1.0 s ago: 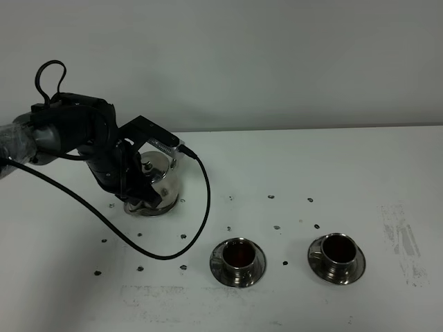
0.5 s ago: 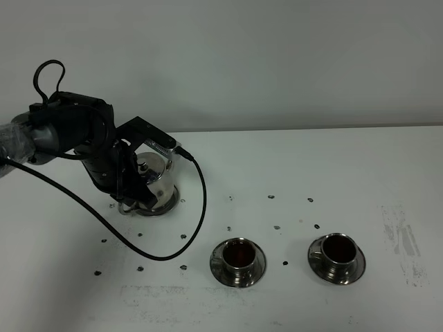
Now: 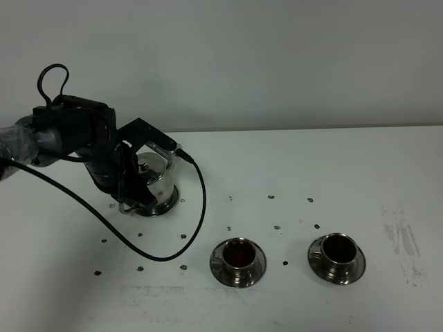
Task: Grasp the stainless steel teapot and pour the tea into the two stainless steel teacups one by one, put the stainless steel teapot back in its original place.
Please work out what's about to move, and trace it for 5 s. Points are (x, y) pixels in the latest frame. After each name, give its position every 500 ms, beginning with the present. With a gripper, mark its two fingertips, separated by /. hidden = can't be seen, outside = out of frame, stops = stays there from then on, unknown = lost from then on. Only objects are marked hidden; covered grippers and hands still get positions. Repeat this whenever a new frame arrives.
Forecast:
black robot gripper: (136, 203)/(144, 207) (133, 203)/(145, 208) (128, 197)/(146, 203) (121, 179)/(141, 183) (105, 151)/(127, 156) outside outside outside outside outside outside

